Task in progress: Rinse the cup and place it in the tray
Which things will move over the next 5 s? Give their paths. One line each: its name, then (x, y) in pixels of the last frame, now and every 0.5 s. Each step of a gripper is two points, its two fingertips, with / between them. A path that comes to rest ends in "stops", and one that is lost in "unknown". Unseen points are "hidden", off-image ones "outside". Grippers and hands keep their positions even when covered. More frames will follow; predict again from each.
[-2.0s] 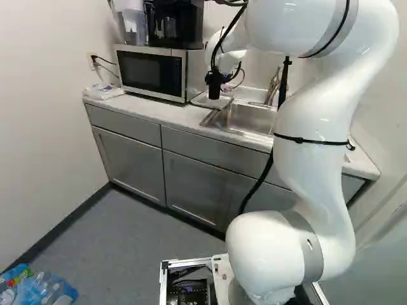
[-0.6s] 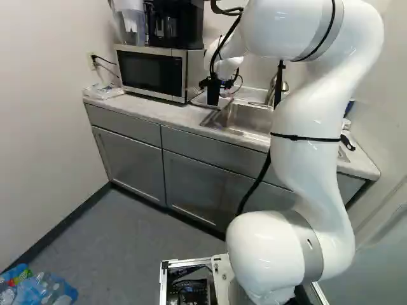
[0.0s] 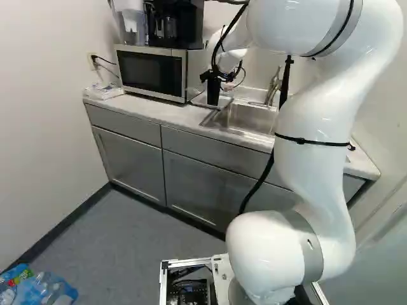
black gripper with orange tips: (202, 82)/(227, 85) (204, 75)/(229, 78) (208, 70)/(233, 73) (216, 68)/(242, 71) (225, 68)/(251, 71) (234, 68)/(260, 71) (244, 63)/(270, 66) (250, 62)/(276, 65) (252, 61)/(278, 64) stops

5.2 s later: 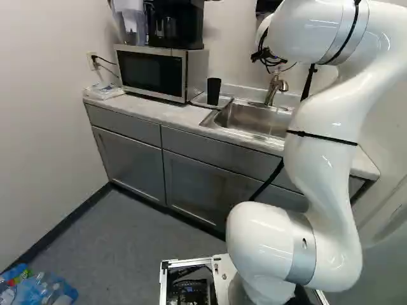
black gripper with orange tips: (253, 61)/(279, 64) (252, 62)/(278, 65) (252, 63)/(277, 66) (252, 64)/(277, 67) (252, 65)/(279, 69) (253, 67)/(280, 70) (253, 67)/(280, 70) (254, 61)/(281, 64) (253, 60)/(281, 64) (250, 61)/(280, 65) (247, 68)/(279, 72)

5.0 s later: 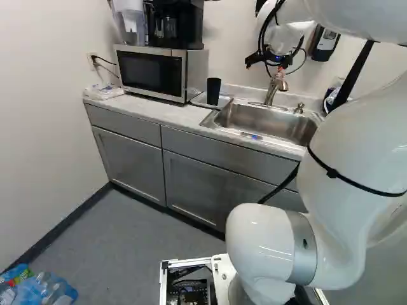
metal faucet handle: (278, 75) (278, 75) (278, 75) (278, 75) (278, 75) (278, 75) (278, 75) (278, 75) (278, 75) (274, 74) (264, 72)
black gripper with orange tips: (247, 68)/(279, 72) (247, 77)/(278, 80) (247, 85)/(278, 88) (248, 93)/(279, 96) (253, 98)/(284, 101) stops

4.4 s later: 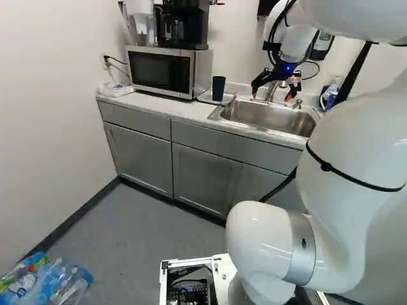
dark plastic cup: (218, 88) (211, 87) (205, 85) (198, 83) (201, 82) (203, 81) stops
metal faucet handle: (277, 74) (266, 72) (255, 71) (244, 69) (245, 69) (247, 68) (247, 68) (247, 68) (247, 68) (247, 68) hidden
black gripper with orange tips: (255, 98)/(286, 102) (255, 98)/(286, 102) (255, 98)/(286, 102) (255, 98)/(286, 102) (255, 98)/(286, 102) (255, 98)/(286, 102) (255, 98)/(286, 102) (254, 99)/(285, 102) (251, 101)/(282, 104) (246, 105)/(278, 108) (240, 110)/(271, 113)

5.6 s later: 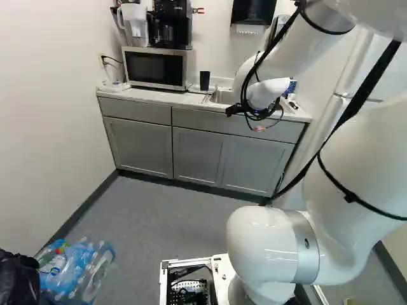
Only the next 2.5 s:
black gripper with orange tips: (228, 116)/(261, 119) (221, 123)/(254, 127) (213, 130)/(247, 134) (210, 135)/(244, 140) (209, 139)/(243, 143) (208, 139)/(242, 144)

